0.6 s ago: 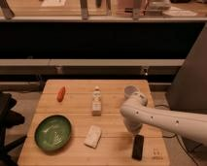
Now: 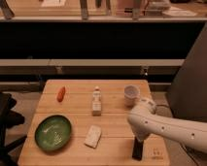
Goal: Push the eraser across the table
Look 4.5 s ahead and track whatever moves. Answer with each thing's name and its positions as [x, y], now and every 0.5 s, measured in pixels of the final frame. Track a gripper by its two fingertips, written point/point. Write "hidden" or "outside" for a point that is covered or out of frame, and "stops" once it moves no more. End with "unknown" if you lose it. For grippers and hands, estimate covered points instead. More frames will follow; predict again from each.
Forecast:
black rectangular eraser: [138, 148] [138, 147] [137, 147] [137, 147] [135, 146] [133, 146] [132, 146] [130, 146] [128, 146] [127, 146]
robot's right gripper: [139, 139]/[138, 138] [143, 145]/[142, 144] [141, 146]/[140, 144] [140, 145]/[139, 144] [138, 144]/[137, 143] [136, 144]/[135, 142] [134, 143]/[133, 142] [132, 143]/[132, 142] [130, 143]/[129, 142] [128, 142]/[127, 141]

